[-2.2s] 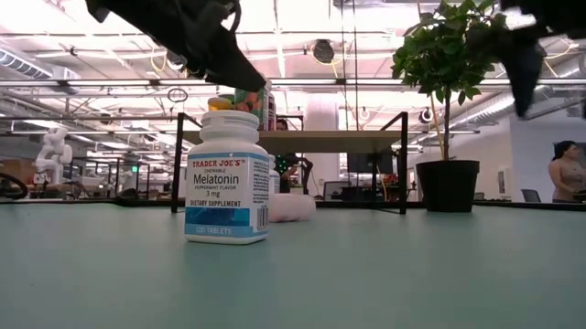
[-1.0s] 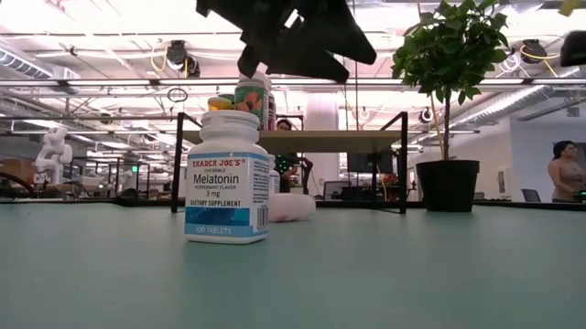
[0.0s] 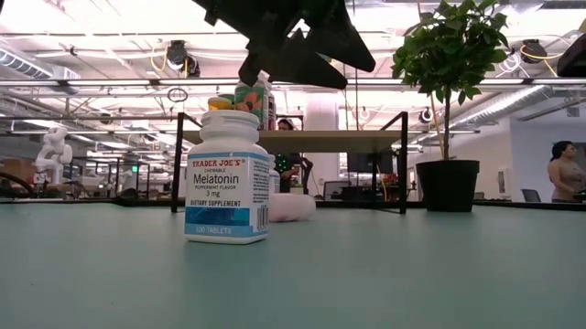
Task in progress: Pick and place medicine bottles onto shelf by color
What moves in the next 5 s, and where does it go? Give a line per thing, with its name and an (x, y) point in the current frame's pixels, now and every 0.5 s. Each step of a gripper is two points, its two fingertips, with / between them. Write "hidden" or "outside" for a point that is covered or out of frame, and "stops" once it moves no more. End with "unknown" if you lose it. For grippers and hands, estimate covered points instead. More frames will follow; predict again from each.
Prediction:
white melatonin bottle with blue label: hidden hidden hidden (415, 69) (338, 71) (323, 95) (307, 107) (305, 109) (314, 118) stops
robot's left gripper: (346, 80)/(370, 64) (346, 81)/(370, 64) (293, 66)/(314, 52) (219, 99)/(236, 96) (170, 118)/(181, 125) (137, 114)/(140, 128) (144, 112)/(143, 128) (157, 122)/(155, 137) (165, 126)/(164, 141) stops
robot's right gripper: outside outside outside/(545, 83) (410, 39)/(392, 45) (340, 53)/(335, 57) (323, 79)/(323, 80) (309, 99)/(310, 98) (310, 94)/(312, 94) (316, 99)/(318, 101) (314, 106)/(317, 107) (313, 105)/(316, 106)

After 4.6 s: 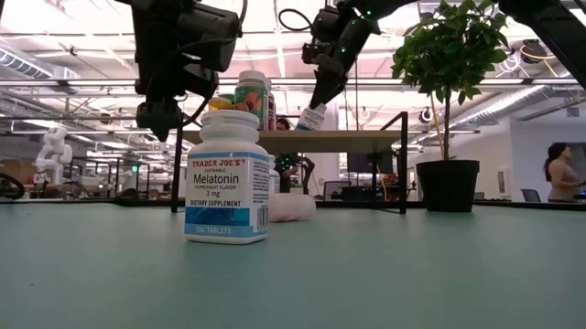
white melatonin bottle with blue label: (311, 120) (316, 120) (321, 121) (322, 121) (322, 121) (322, 121) (319, 119) (300, 115) (298, 119) stops
robot's left gripper: (165, 126)/(164, 141) (164, 127)/(163, 141) (164, 127)/(163, 141) (164, 128)/(164, 142) (165, 132)/(164, 145) (165, 131)/(164, 145) (165, 129)/(163, 143) (162, 130)/(161, 144) (156, 127)/(154, 141) stops
robot's right gripper: (313, 105)/(316, 106) (313, 105)/(316, 106) (318, 67)/(322, 71) (323, 56)/(327, 60) (326, 82)/(336, 82) (318, 99)/(330, 101) (316, 103)/(323, 105) (296, 89)/(299, 92) (296, 102)/(299, 104) (297, 107)/(300, 108) (298, 106)/(301, 107)

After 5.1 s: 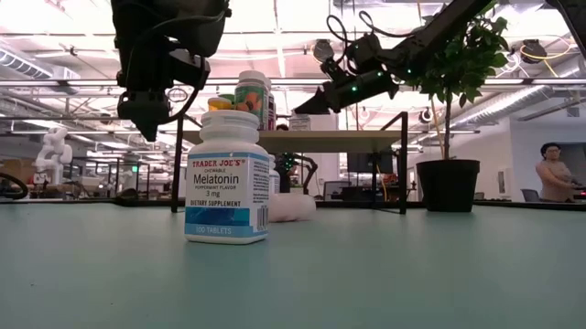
white melatonin bottle with blue label: (265, 186) (265, 186) (265, 186) (265, 186) (264, 186) (263, 186) (277, 136) (293, 90) (295, 105) (297, 118) (298, 118)
robot's left gripper: (153, 127)/(152, 141) (141, 127)/(140, 141) (138, 127)/(137, 140) (142, 130)/(138, 143) (147, 128)/(145, 141) (162, 129)/(161, 142) (162, 129)/(161, 142) (163, 128)/(163, 141) (183, 129)/(185, 142) stops
robot's right gripper: (298, 106)/(301, 106) (296, 72)/(299, 74) (304, 55)/(300, 62) (277, 103)/(283, 113) (263, 158)/(275, 160) (261, 163)/(268, 165) (264, 154)/(266, 157) (303, 72)/(305, 76) (301, 101)/(304, 104) (301, 111)/(303, 113) (302, 106)/(306, 109)

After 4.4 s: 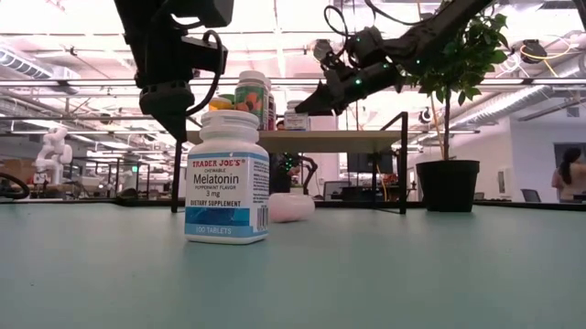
white melatonin bottle with blue label: (227, 178) (227, 178) (227, 178) (227, 178) (227, 178) (227, 178) (227, 178) (227, 178) (230, 168) (234, 151) (239, 135)
robot's left gripper: (183, 129)/(185, 142) (183, 130)/(185, 142) (183, 129)/(185, 142) (179, 133)/(183, 144) (159, 128)/(164, 137) (208, 97)/(195, 89) (248, 53)/(226, 22) (254, 105)/(221, 74) (248, 123)/(221, 100) (256, 138)/(230, 119) (251, 145)/(238, 132)
robot's right gripper: (300, 112)/(303, 114) (302, 109)/(305, 112) (303, 66)/(306, 72) (283, 35)/(278, 45) (328, 38)/(300, 50) (378, 48)/(342, 64) (411, 20)/(363, 44) (413, 24)/(364, 50) (413, 24)/(364, 50) (412, 22)/(364, 48) (406, 22)/(361, 50)

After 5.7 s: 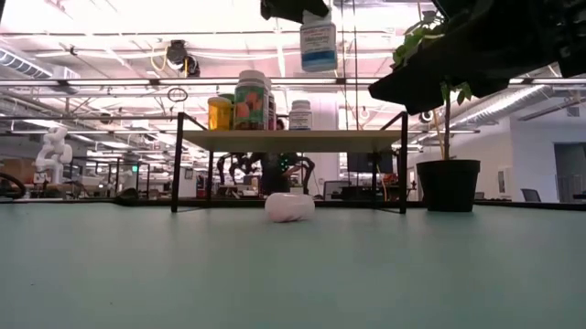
white melatonin bottle with blue label: (318, 39) (312, 85) (303, 111) stops
pale pink bottle: (289, 207) (289, 207) (289, 207) (289, 207) (289, 207) (289, 207) (289, 207) (289, 207) (289, 207) (292, 207) (357, 90)
robot's left gripper: (322, 27)/(327, 18) (314, 73)/(320, 69) (305, 99)/(313, 97) (304, 100)/(313, 99) (306, 94)/(316, 93) (297, 56)/(309, 50) (293, 58)/(303, 49) (288, 164)/(307, 158) (281, 209)/(304, 205) (292, 218)/(302, 217) (368, 101)/(373, 90)
robot's right gripper: (408, 68)/(375, 93) (413, 46)/(380, 77) (428, 24)/(388, 62) (431, 33)/(390, 69) (408, 52)/(381, 81) (401, 124)/(389, 138) (400, 144)/(395, 152) (395, 140)/(393, 150) (395, 140)/(393, 149) (391, 139)/(387, 144) (368, 66)/(363, 78)

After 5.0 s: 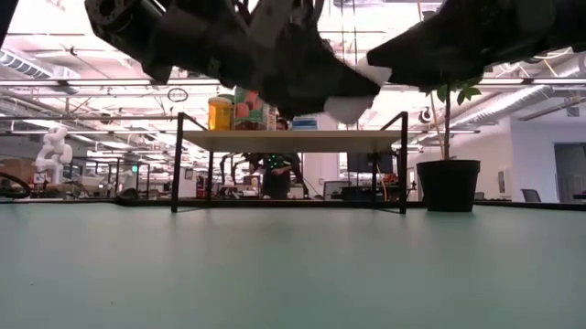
pale pink bottle: (357, 90) (355, 89) (353, 87) (347, 100) (341, 119) stops
robot's left gripper: (368, 101)/(373, 90) (375, 78)/(380, 66) (362, 114)/(372, 92) (254, 208)/(271, 215) (257, 209)/(273, 212) (258, 208)/(273, 212) (257, 158)/(275, 157) (209, 99)/(224, 100) (181, 105)/(186, 93) (172, 74)/(171, 68) (155, 69)/(155, 68)
robot's right gripper: (368, 66)/(363, 78) (373, 51)/(363, 66) (360, 46)/(355, 57) (331, 64)/(334, 65) (334, 113)/(337, 114) (331, 115)/(335, 117) (331, 67)/(334, 73) (366, 36)/(357, 51) (417, 52)/(404, 67) (449, 47)/(443, 53) (456, 48)/(456, 48)

